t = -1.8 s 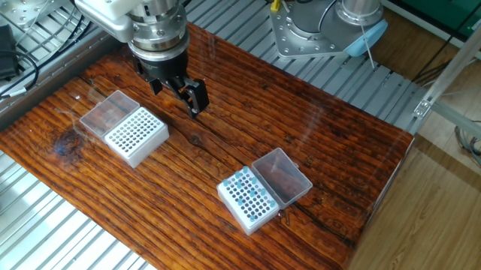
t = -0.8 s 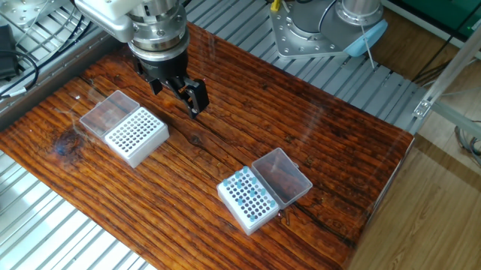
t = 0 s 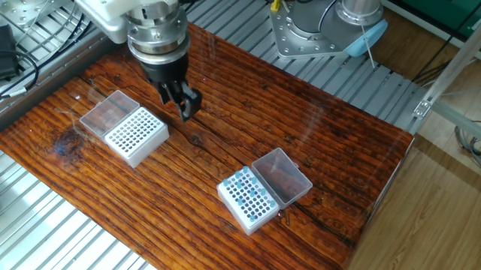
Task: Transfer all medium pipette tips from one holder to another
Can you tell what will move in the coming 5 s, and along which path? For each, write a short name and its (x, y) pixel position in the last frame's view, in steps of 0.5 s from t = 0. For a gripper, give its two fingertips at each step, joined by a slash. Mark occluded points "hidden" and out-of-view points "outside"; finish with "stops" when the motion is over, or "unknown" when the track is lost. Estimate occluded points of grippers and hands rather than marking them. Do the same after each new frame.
gripper: (178, 110)/(178, 109) (178, 113)/(178, 113) (172, 115)/(172, 115) (170, 123)/(169, 123) (170, 120)/(169, 119) (176, 121)/(175, 121) (182, 131)/(182, 131) (185, 132)/(184, 132) (192, 129)/(191, 129) (200, 130)/(199, 130) (207, 134)/(207, 134)

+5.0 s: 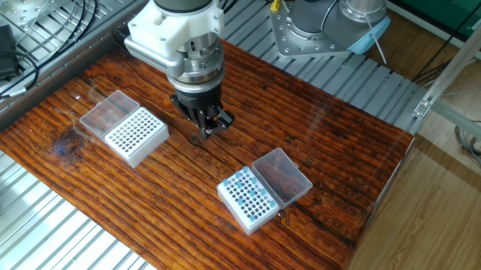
gripper: (208, 135)/(208, 135) (210, 134)/(210, 133) (208, 122)/(208, 122) (206, 119)/(206, 118) (215, 131)/(209, 129) (219, 165)/(214, 162) (232, 194)/(217, 187) (221, 192)/(208, 186) (218, 183)/(206, 177) (222, 187)/(211, 181) (230, 188)/(219, 182)

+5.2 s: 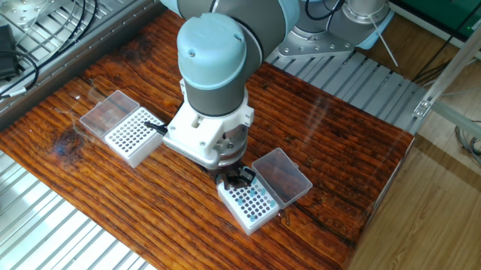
blue pipette tip: (226, 183) (226, 183) (226, 183) (225, 184) (225, 184) (224, 183) (217, 175) (202, 159) (186, 137) (171, 113) (176, 111)
gripper: (231, 187)/(219, 181) (231, 186)/(222, 181) (230, 185)/(223, 181) (228, 185)/(223, 182) (228, 184)/(224, 182) (227, 181)/(224, 179) (223, 175)/(219, 173) (207, 158)/(204, 157) (185, 126)/(183, 125) (169, 103)/(167, 103) (175, 101)/(172, 100)

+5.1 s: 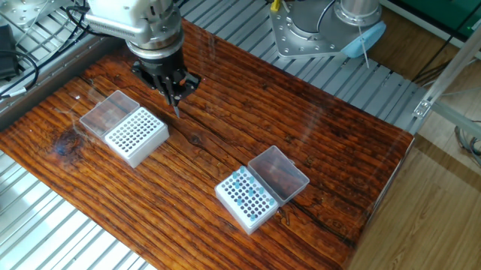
blue pipette tip: (177, 110) (162, 105) (144, 98) (126, 92) (125, 96) (128, 100) (131, 103) (135, 103) (136, 103) stops
gripper: (175, 101)/(173, 100) (163, 98)/(161, 98) (137, 88)/(135, 87) (124, 86)/(122, 85) (125, 91)/(122, 90) (128, 95)/(125, 94) (132, 97)/(129, 96) (135, 97)/(132, 97) stops

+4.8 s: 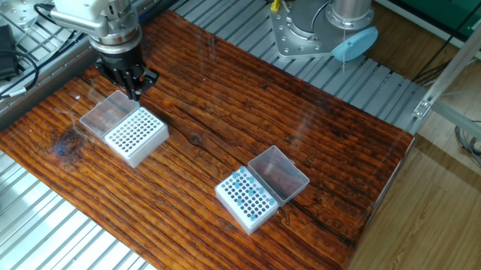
gripper: (137, 99)/(135, 98) (138, 99)/(135, 98) (138, 98)/(136, 97) (139, 97)/(136, 97) (141, 98)/(136, 97) (144, 98)/(136, 96) (145, 98)/(136, 96) (146, 100)/(137, 98) (159, 117)/(151, 114) (177, 134)/(170, 130) (193, 147)/(188, 144)

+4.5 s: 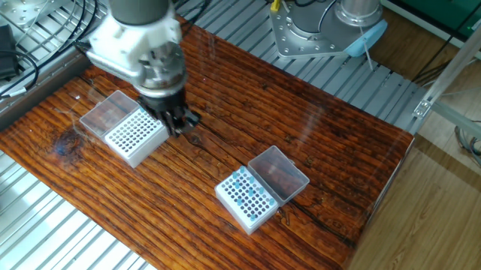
gripper: (178, 134)/(171, 131) (194, 147)/(189, 144) (197, 144)/(192, 142) (198, 143)/(191, 141) (221, 163)/(213, 161) (242, 180)/(231, 175) (241, 190)/(229, 185) (237, 191)/(225, 186) (242, 189)/(231, 184) stops

